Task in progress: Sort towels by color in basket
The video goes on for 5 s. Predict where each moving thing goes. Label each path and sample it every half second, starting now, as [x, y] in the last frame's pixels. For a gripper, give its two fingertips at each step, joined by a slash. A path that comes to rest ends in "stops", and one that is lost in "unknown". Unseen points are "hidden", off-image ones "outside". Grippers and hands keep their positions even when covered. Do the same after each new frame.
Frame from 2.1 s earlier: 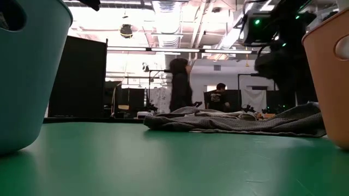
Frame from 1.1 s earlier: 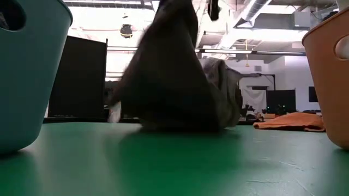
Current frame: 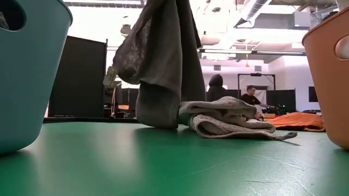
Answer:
dark gray towel: [161, 63] hidden hidden hidden [74, 57] [74, 60] [75, 66] [76, 71] [59, 74] stops
robot's right gripper: outside outside outside [193, 6]/[202, 21] [233, 39]/[240, 46] [224, 34]/[230, 41] [228, 35]/[232, 42] [228, 32]/[233, 40] [229, 31]/[234, 39] [229, 31]/[233, 39] [220, 28]/[225, 37]

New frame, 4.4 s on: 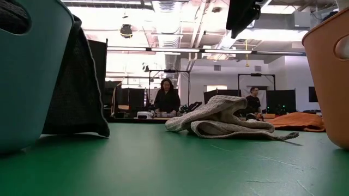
dark gray towel: [59, 75] [60, 75] [61, 74] [63, 72] [46, 50] [19, 21] [14, 21] [25, 23] stops
teal plastic basket: [27, 72] [27, 72] [27, 72] [27, 72] [27, 72] [27, 72] [29, 73] [37, 75] stops
robot's left gripper: outside outside [47, 45]/[62, 26] [55, 66]/[73, 42] outside outside outside outside outside outside [10, 51]/[24, 42]
robot's right gripper: [229, 31]/[233, 39] [225, 30]/[229, 39] [210, 15]/[217, 28] [214, 12]/[221, 26] [216, 15]/[222, 28] [218, 17]/[224, 29] [218, 18]/[224, 30] [220, 20]/[226, 31] [219, 19]/[225, 30] [219, 18]/[225, 30] [216, 16]/[222, 29]

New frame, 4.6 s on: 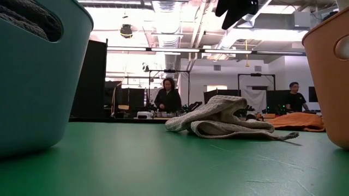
dark gray towel: [27, 23] [27, 23] [27, 23] [27, 23] [28, 24] [30, 25] [33, 26] [33, 26] [32, 34] [35, 33] [35, 33]
robot's left gripper: outside/[3, 23] [11, 61]/[25, 53] [23, 53]/[42, 34] outside outside [12, 81]/[15, 63] [69, 26]/[70, 14] outside outside outside outside
robot's right gripper: [219, 18]/[225, 30] [213, 15]/[219, 28] [209, 11]/[217, 26] [210, 13]/[218, 27] [209, 15]/[217, 28] [209, 15]/[217, 28] [209, 15]/[216, 28] [209, 15]/[216, 28] [209, 18]/[216, 30] [219, 25]/[225, 35] [217, 24]/[224, 34]

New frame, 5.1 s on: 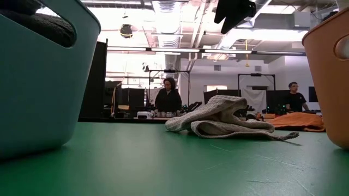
dark gray towel: [35, 33] [34, 31] [32, 29] [30, 27] [36, 36] [37, 37] [39, 33] stops
robot's left gripper: outside outside outside outside outside outside outside [44, 45]/[48, 39] [35, 88]/[39, 79] outside [64, 16]/[63, 6]
robot's right gripper: [217, 24]/[224, 34] [219, 25]/[225, 35] [218, 24]/[224, 34] [216, 24]/[223, 34] [216, 24]/[223, 34] [217, 22]/[224, 33] [214, 20]/[222, 31] [208, 15]/[216, 28] stops

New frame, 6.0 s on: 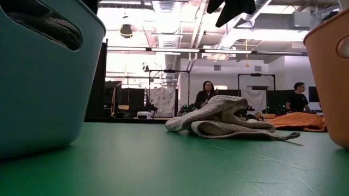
dark gray towel: [43, 28] [38, 32] [39, 38] [44, 36] [49, 33] [50, 28] [45, 24] [45, 24] [35, 27] [63, 41] [74, 42]
teal plastic basket: [46, 78] [44, 78] [46, 78] [46, 78] [46, 78] [43, 77] [41, 77] [41, 77] [41, 77] [55, 78] [55, 78]
robot's left gripper: [49, 13]/outside outside [16, 132]/[10, 130] outside [68, 62]/[70, 58] [36, 101]/[40, 95] [52, 46]/[52, 46] outside outside [28, 119]/[28, 119] outside

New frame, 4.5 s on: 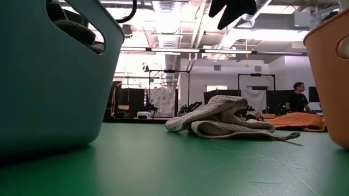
dark gray towel: [63, 41] [74, 42] [74, 42] [74, 42] [74, 42] [74, 42] [85, 30] [74, 39] [79, 42] [84, 43] [85, 42]
robot's left gripper: [28, 119]/[28, 119] outside [51, 65]/[52, 63] [40, 94]/[63, 72] [49, 86]/[72, 59] [53, 48]/[63, 30] outside outside [20, 125]/[19, 124] [41, 84]/[30, 53] outside

